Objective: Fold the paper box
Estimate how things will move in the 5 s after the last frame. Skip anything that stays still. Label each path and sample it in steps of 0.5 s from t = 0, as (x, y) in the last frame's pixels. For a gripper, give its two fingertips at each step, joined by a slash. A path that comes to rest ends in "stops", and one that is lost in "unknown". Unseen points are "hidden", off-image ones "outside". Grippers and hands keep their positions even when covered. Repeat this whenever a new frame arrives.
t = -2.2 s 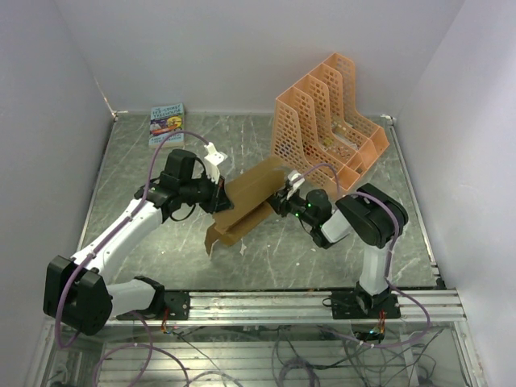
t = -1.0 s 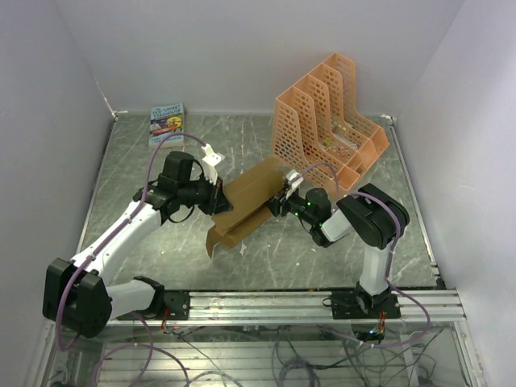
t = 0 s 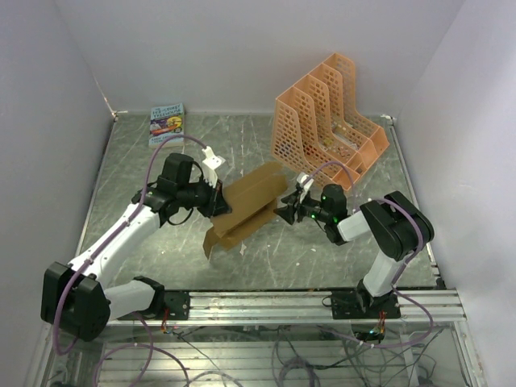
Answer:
brown cardboard box: (245, 206) (249, 204) (244, 207) (228, 203) (228, 209) (228, 209) (230, 209) (229, 204) stops
robot's left gripper: (231, 210)/(231, 210) (233, 205)/(233, 205) (228, 204)/(228, 204) (212, 206)/(214, 205) (206, 214)/(215, 212) (203, 195)/(216, 195) (211, 195)/(211, 195) (213, 181)/(213, 181) (218, 183)/(218, 183) stops
robot's right gripper: (274, 209)/(281, 200) (273, 202)/(280, 191) (297, 185)/(302, 176) (281, 202)/(285, 196) (275, 209)/(278, 199) (265, 191)/(260, 165) (241, 188)/(239, 170) (253, 195)/(255, 181) (248, 188)/(251, 178) (250, 188)/(251, 184) (252, 188)/(252, 187)

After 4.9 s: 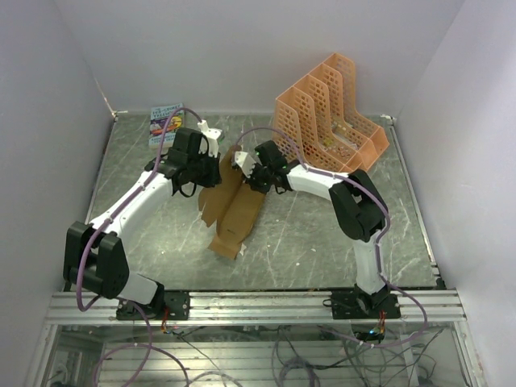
brown cardboard box: (231, 202) (231, 202) (231, 198) (232, 201) (231, 202) (243, 190) (255, 178) (255, 179) (253, 182) (250, 180) (253, 171)
robot's left gripper: (221, 181)/(221, 181) (221, 181)/(221, 181) (222, 177)/(222, 177) (224, 180)/(224, 180) (220, 177)/(227, 179) (197, 167)/(218, 170) (214, 201)/(214, 201) (228, 198)/(228, 198) (233, 199)/(233, 199) (233, 194)/(233, 194) (214, 191)/(214, 191)
robot's right gripper: (252, 188)/(252, 188) (248, 187)/(252, 177) (249, 184)/(254, 175) (251, 187)/(253, 182) (253, 185)/(253, 185) (274, 169)/(274, 168) (278, 161)/(279, 160) (278, 161)/(278, 160) (275, 163)/(275, 162) (273, 161)/(274, 160) (280, 159)/(281, 159)

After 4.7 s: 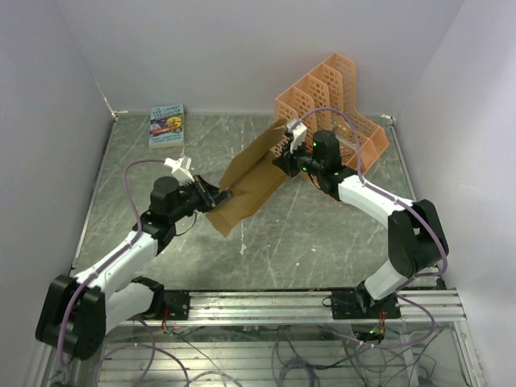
brown cardboard box: (249, 179) (255, 166) (255, 161) (257, 157) (255, 157) (255, 159) (256, 158) (256, 157) (257, 156) (247, 166) (246, 169)
robot's left gripper: (229, 192)/(230, 192) (216, 206)/(216, 206) (236, 218)/(236, 218) (234, 198)/(234, 198) (234, 189)/(234, 189) (243, 184)/(243, 184) (215, 183)/(221, 180) (195, 194)/(200, 190) (218, 183)/(222, 181) (221, 189)/(225, 186) (220, 192)/(225, 189)
robot's right gripper: (274, 161)/(275, 160) (281, 159)/(282, 158) (283, 157)/(284, 157) (283, 157)/(284, 156) (279, 158)/(280, 158) (277, 160)/(278, 159) (288, 155)/(289, 154) (286, 154)/(286, 154) (279, 159)/(280, 159) (275, 167)/(275, 167) (273, 169)/(274, 168)

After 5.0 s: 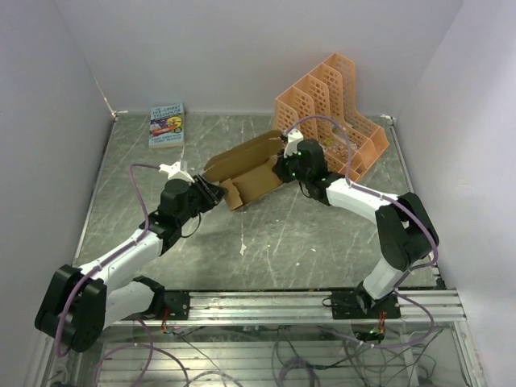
brown cardboard box: (246, 168) (240, 176) (234, 179) (228, 185) (225, 179) (223, 175) (234, 185) (243, 194) (248, 198) (248, 197) (242, 193)
robot's left gripper: (220, 192)/(225, 189) (217, 208)/(225, 204) (212, 209)/(219, 206) (208, 211)/(210, 211) (201, 200)/(201, 199) (195, 192)/(196, 192) (207, 190)/(207, 190) (219, 185)/(219, 185) (215, 205)/(215, 205) (209, 210)/(216, 213) (210, 209)/(213, 210)
robot's right gripper: (273, 169)/(274, 168) (267, 181)/(268, 181) (263, 186)/(264, 186) (255, 188)/(260, 186) (251, 184)/(259, 166) (270, 193)/(272, 177) (291, 175)/(294, 162) (292, 180)/(295, 165) (290, 183)/(294, 170) (289, 186)/(292, 174) (290, 189)/(296, 178)

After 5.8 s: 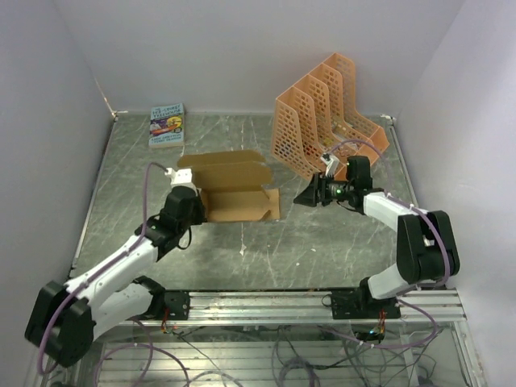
brown cardboard box: (231, 187) (231, 181) (235, 181) (239, 181) (244, 180) (250, 180) (253, 179) (251, 180) (251, 181) (252, 182) (254, 186)
robot's left gripper: (204, 207)/(204, 207) (208, 194)/(208, 194) (213, 195)/(213, 195) (213, 193)/(213, 193) (219, 195)/(219, 195) (230, 205)/(230, 205) (230, 207)/(230, 207) (231, 208)/(231, 208) (230, 208)/(230, 208) (230, 209)/(232, 208) (227, 212)/(235, 210)
robot's right gripper: (294, 200)/(302, 199) (284, 193)/(286, 190) (279, 192)/(279, 188) (275, 189)/(279, 184) (274, 184)/(279, 181) (275, 194)/(282, 191) (276, 196)/(284, 192) (277, 197)/(286, 192) (276, 198)/(288, 192) (278, 197)/(284, 194) (278, 202)/(284, 199)

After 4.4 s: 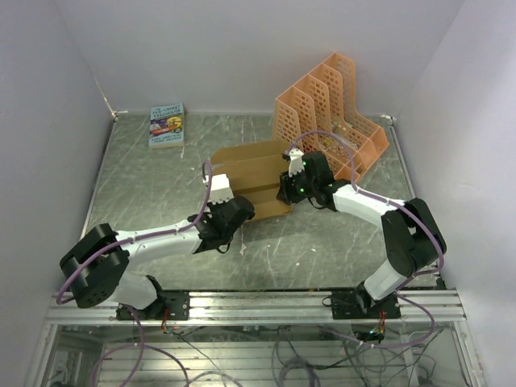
brown cardboard box: (252, 181) (254, 185) (255, 191) (256, 193) (257, 193) (255, 194) (256, 199) stops
robot's left gripper: (230, 209)/(231, 209) (227, 211)/(235, 210) (227, 214)/(236, 212) (234, 216)/(235, 216) (236, 215)/(237, 215) (231, 214)/(241, 213) (226, 208)/(239, 207) (198, 208)/(220, 204) (189, 211)/(214, 206) (192, 192)/(213, 187) (210, 183)/(227, 180)
robot's right gripper: (278, 196)/(284, 194) (278, 201)/(284, 199) (278, 203)/(283, 200) (279, 205)/(284, 202) (282, 206)/(287, 204) (279, 204)/(285, 202) (283, 203)/(285, 201) (282, 200)/(287, 197) (281, 200)/(287, 196) (286, 208)/(289, 205) (287, 209)/(291, 205)

